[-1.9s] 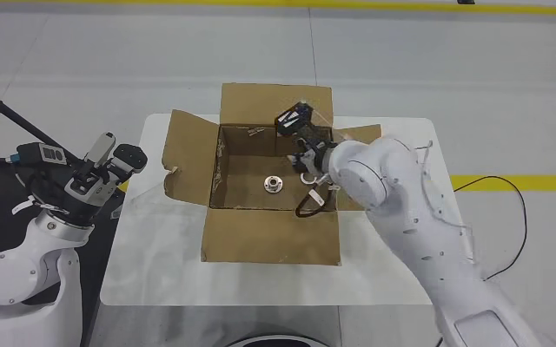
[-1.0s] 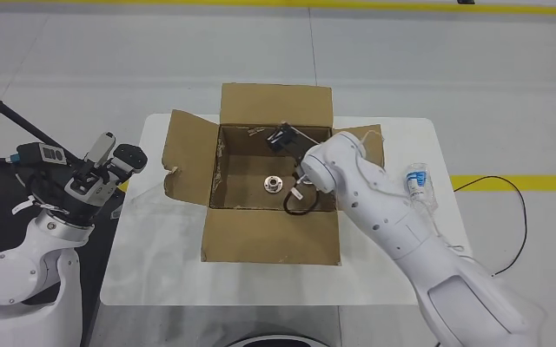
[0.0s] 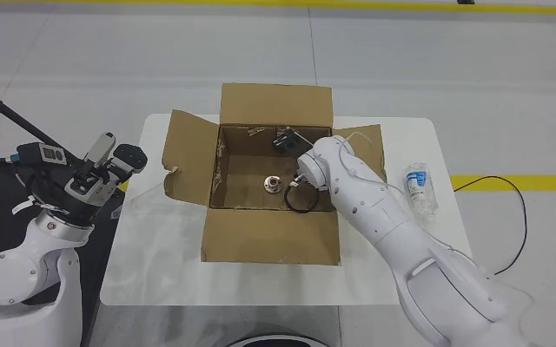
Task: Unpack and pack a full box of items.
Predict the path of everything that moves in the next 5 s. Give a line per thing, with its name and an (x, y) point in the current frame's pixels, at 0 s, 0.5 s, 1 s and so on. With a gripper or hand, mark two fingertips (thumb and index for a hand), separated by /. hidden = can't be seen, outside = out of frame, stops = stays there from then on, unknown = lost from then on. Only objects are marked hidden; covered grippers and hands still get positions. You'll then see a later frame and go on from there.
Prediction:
silver metal ring: (305, 178) (295, 179) (287, 181) (289, 181) (287, 181) (277, 178) (267, 175) (261, 167) (287, 148) (377, 145) (402, 187)
robot's right gripper: (301, 173)/(302, 173) (288, 177)/(289, 177) (279, 172)/(280, 172) (287, 180)/(301, 171) (287, 181)/(299, 173) (290, 182)/(297, 177) (279, 172)/(280, 171) (250, 172)/(251, 171) (282, 135)/(283, 134) (388, 141)/(389, 140) (409, 189)/(411, 189)

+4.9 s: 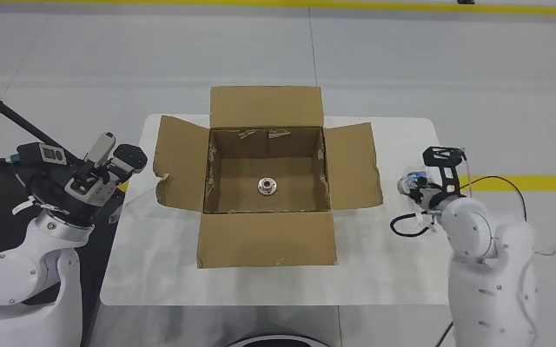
silver metal ring: (406, 186) (387, 191) (381, 194) (379, 195) (376, 197) hidden hidden hidden hidden hidden hidden
robot's right gripper: (411, 183)/(413, 183) (391, 188)/(392, 188) (386, 189)/(392, 190) (383, 185)/(402, 187) (383, 142)/(431, 141) (291, 158)/(338, 129) (248, 182)/(285, 148) (250, 192)/(275, 170) (256, 189)/(271, 176) stops

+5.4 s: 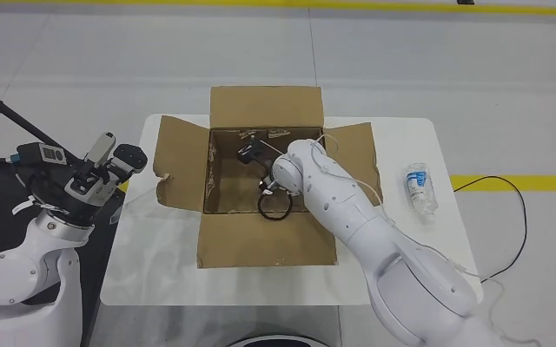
round metal flange: (267, 186) (263, 177) (253, 168) (269, 171) (274, 172) (276, 171) (294, 176) (335, 190) (376, 205) (398, 216) (393, 220)
robot's right gripper: (259, 189)/(271, 178) (259, 179)/(266, 174) (242, 163)/(249, 157) (264, 172)/(272, 163) (268, 172)/(276, 164) (268, 172)/(276, 164) (290, 169)/(298, 161) (382, 181)/(393, 178) (394, 201)/(404, 200) (393, 212)/(403, 211) (388, 216)/(397, 215)

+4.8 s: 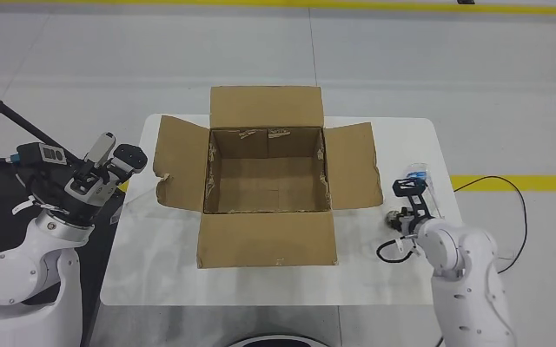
robot's left gripper: (138, 151)/(106, 136) (138, 151)/(106, 136) (138, 151)/(105, 136) (128, 151)/(94, 134) stops
robot's right gripper: (390, 215)/(399, 214) (379, 214)/(413, 212) (377, 167)/(414, 166) (346, 186)/(376, 180) (336, 198)/(367, 188) (361, 186)/(396, 181) (391, 179)/(428, 177) (388, 201)/(430, 196) (384, 218)/(417, 216) (383, 216)/(407, 216) (380, 218)/(402, 218)

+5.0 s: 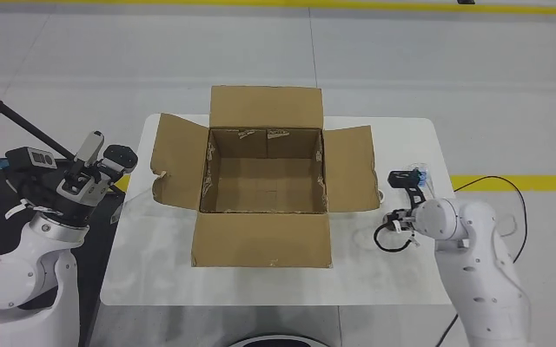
round metal flange: (392, 221) (393, 221) (395, 221) (398, 222) (399, 222) (397, 222) (396, 222) (395, 217) (398, 168) (316, 145) hidden
human hand: outside outside outside outside outside outside (316, 25)/(307, 34) (513, 21)/(498, 29) outside outside outside
robot's right gripper: (380, 218)/(402, 218) (381, 219)/(404, 219) (383, 216)/(407, 217) (387, 213)/(412, 215) (387, 215)/(414, 217) (382, 217)/(407, 218) (384, 217)/(407, 219) (392, 212)/(400, 212) (394, 162)/(404, 162) (309, 136)/(319, 131) (266, 166)/(274, 161)

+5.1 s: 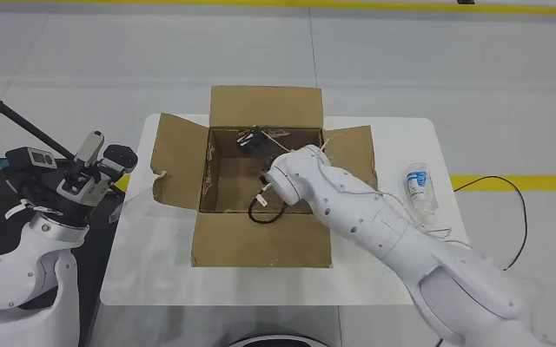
silver metal ring: hidden hidden (376, 197) hidden (376, 197) (376, 197) (376, 197) (376, 197) (376, 197) (381, 192) (390, 162)
robot's right gripper: (265, 172)/(273, 167) (261, 179)/(276, 169) (242, 188)/(279, 162) (266, 183)/(292, 163) (376, 155)/(377, 155) (389, 178)/(409, 177) (378, 189)/(396, 187) (376, 192)/(394, 190) (374, 194)/(392, 193) (380, 195)/(385, 194) (414, 160)/(415, 161)

